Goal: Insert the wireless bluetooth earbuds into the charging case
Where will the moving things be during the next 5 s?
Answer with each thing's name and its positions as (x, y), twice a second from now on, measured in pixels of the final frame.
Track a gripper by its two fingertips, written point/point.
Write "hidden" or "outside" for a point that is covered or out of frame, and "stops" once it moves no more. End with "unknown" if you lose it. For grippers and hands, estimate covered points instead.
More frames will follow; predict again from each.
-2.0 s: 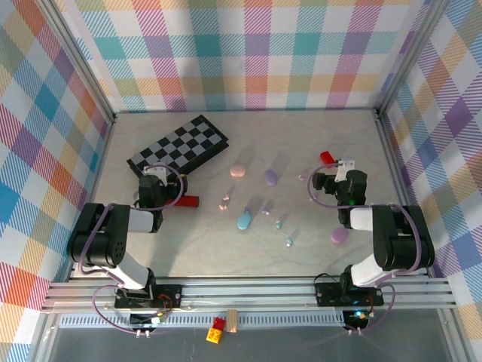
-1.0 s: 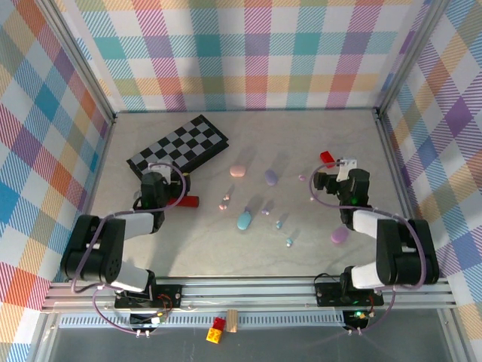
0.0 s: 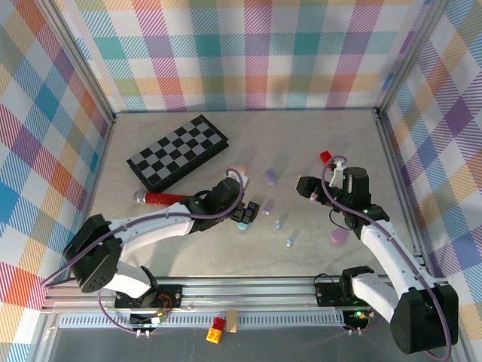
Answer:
blue charging case: (244, 220) (244, 220) (244, 220) (244, 220) (244, 220) (244, 205) (248, 187) (251, 180) (251, 177) (250, 176) (257, 174)
robot's left gripper: (228, 196)/(253, 207) (233, 216)/(252, 225) (235, 217)/(251, 225) (236, 217)/(251, 224) (242, 218)/(250, 221) (240, 204)/(249, 206) (242, 188)/(250, 184) (251, 175)/(256, 168) (252, 175)/(257, 168) (252, 174)/(257, 166) (242, 177)/(257, 158)
robot's right gripper: (299, 183)/(319, 189) (295, 192)/(315, 200) (295, 195)/(314, 203) (294, 193)/(314, 202) (294, 194)/(313, 203) (292, 195)/(310, 201) (270, 191)/(286, 189) (256, 179)/(267, 177) (255, 175)/(261, 174) (252, 175)/(258, 175) (257, 177)/(260, 177)

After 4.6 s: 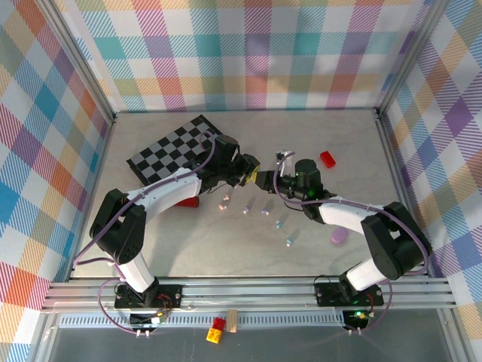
blue charging case: (250, 176) (259, 173) (272, 171) (270, 175) (260, 175) (258, 175) (257, 176) (257, 176) (258, 175) (254, 181) (255, 188)
robot's left gripper: (252, 174)/(257, 166) (236, 170)/(252, 153) (240, 153)/(257, 168) (255, 162)/(259, 186) (262, 168)/(260, 187) (263, 170)/(261, 188) (264, 172)/(262, 187) (264, 174)/(262, 186) (263, 173)/(262, 184) (257, 181)/(256, 191) (258, 191)/(257, 200)
robot's right gripper: (253, 175)/(257, 175) (261, 176)/(264, 176) (275, 174)/(276, 175) (273, 177)/(273, 178) (264, 175)/(263, 177) (262, 176)/(261, 178) (261, 176)/(261, 178) (262, 177)/(261, 179) (262, 171)/(267, 173) (262, 184)/(273, 163) (253, 195)/(261, 170)

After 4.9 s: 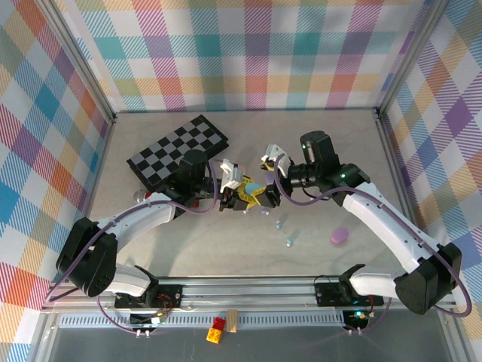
blue charging case: (255, 189) (255, 185) (255, 186) (255, 188) (255, 189) (255, 187) (256, 185) (258, 181) stops
robot's left gripper: (258, 191)/(257, 200) (258, 187)/(258, 196) (257, 188)/(257, 197) (257, 192)/(257, 201) (258, 193)/(257, 202) (258, 191)/(257, 200) (258, 190)/(258, 200) (260, 180)/(260, 195) stops
robot's right gripper: (253, 193)/(261, 168) (253, 192)/(261, 168) (254, 190)/(263, 169) (259, 179)/(270, 160) (257, 184)/(267, 164) (259, 182)/(266, 166) (260, 180)/(260, 179) (261, 174)/(262, 174) (263, 172)/(264, 171) stops

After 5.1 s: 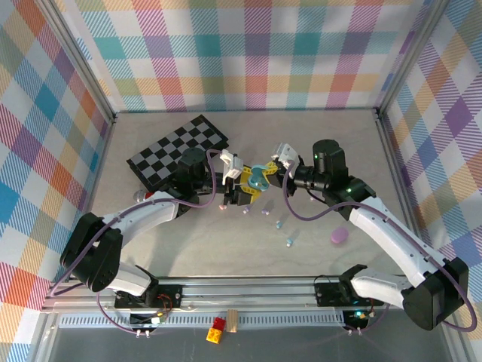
robot's left gripper: (261, 180)/(261, 193) (261, 180)/(261, 192) (261, 182)/(261, 191) (262, 179)/(262, 188) (260, 176)/(261, 185) (258, 172)/(259, 182) stops
robot's right gripper: (263, 171)/(264, 170) (263, 172)/(264, 171) (264, 172)/(264, 171) (264, 174)/(269, 164) (282, 172)/(293, 156) (301, 188)/(314, 189) (284, 220)/(294, 225) (277, 223)/(287, 229) (281, 232)/(291, 237) (281, 236)/(290, 240) (280, 239)/(288, 242)

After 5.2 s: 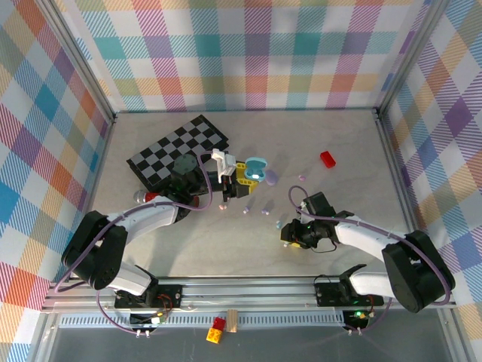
blue charging case: (255, 170) (254, 170) (253, 168) (250, 163) stops
blue earbud: (286, 243) (289, 236) (291, 232) hidden hidden hidden hidden hidden hidden (254, 168) (254, 168)
robot's left gripper: (255, 172)/(257, 181) (255, 172)/(256, 182) (252, 171)/(255, 180) (249, 165)/(254, 173) stops
robot's right gripper: (281, 239)/(288, 242) (285, 240)/(289, 241) (292, 222)/(296, 224) (285, 205)/(289, 206) (281, 195)/(285, 195) (260, 175)/(263, 175) (248, 164)/(252, 163) (246, 165)/(249, 164) (241, 166)/(251, 165) (247, 165)/(261, 163) (293, 183)/(306, 187)

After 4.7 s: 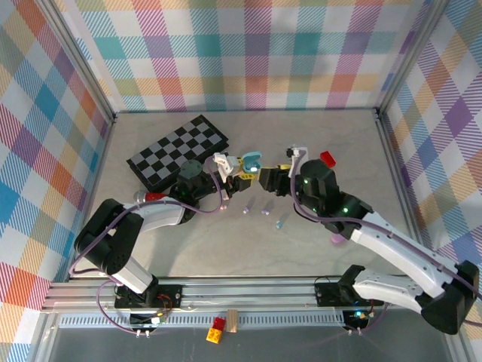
blue charging case: (251, 163) (251, 162) (250, 159) (247, 156) (241, 152) (234, 147) (229, 146) (225, 144) (217, 142) (209, 139) (207, 138)
blue earbud: (254, 168) (254, 167) (252, 164) (249, 161) (244, 156) (237, 152) (232, 151) (228, 150) (220, 147) (212, 144) (210, 143)
blue earbud: (279, 225) (279, 225) (279, 225) (277, 227) (274, 228) (270, 229) (270, 231) hidden hidden hidden hidden
robot's left gripper: (251, 164)/(255, 173) (250, 164)/(255, 172) (249, 161)/(254, 170) (246, 158)/(251, 167) (244, 155)/(249, 164) (233, 149)/(238, 157) (228, 148)/(233, 156) (225, 147)/(231, 155) (216, 145)/(223, 152) (207, 142)/(214, 149) (207, 141)/(213, 148)
robot's right gripper: (262, 169)/(276, 167) (287, 204)/(298, 209) (272, 215)/(283, 220) (266, 222)/(277, 226) (264, 230)/(275, 233) (263, 224)/(275, 222) (259, 228)/(271, 226) (259, 233)/(271, 231) (264, 229)/(277, 224) (261, 234)/(270, 227) (264, 234)/(270, 228)

